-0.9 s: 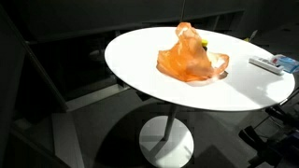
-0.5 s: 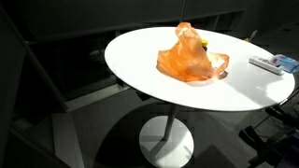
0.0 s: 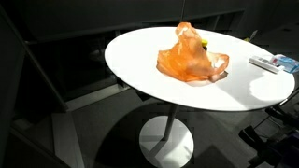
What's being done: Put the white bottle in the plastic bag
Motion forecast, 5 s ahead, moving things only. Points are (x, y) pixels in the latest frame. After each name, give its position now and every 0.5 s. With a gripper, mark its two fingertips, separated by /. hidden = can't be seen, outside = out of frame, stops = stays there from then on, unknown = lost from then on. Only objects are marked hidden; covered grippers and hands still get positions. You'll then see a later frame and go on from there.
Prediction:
white oblong bottle: (266, 65) (266, 65) (266, 65) (266, 65) (266, 65) (264, 65) (263, 64) (261, 64) (249, 56) (244, 40) (242, 41)
gripper: outside outside (295, 45)/(285, 52) (291, 48)/(282, 55) (278, 55)/(268, 61) (272, 62)/(262, 67) (267, 65)/(260, 69) (263, 64)/(258, 67) (250, 56)/(246, 59) (243, 40)/(240, 43) (244, 42)/(241, 45)

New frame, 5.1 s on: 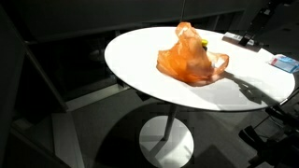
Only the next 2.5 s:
white oblong bottle: (242, 42) (234, 44) (226, 50) (215, 54) (201, 63) (199, 66)
gripper: (244, 43)/(241, 46) (235, 44)/(234, 48) (228, 50)/(227, 55) (216, 53)/(215, 59) (211, 52)/(208, 59) (219, 46)/(217, 55)

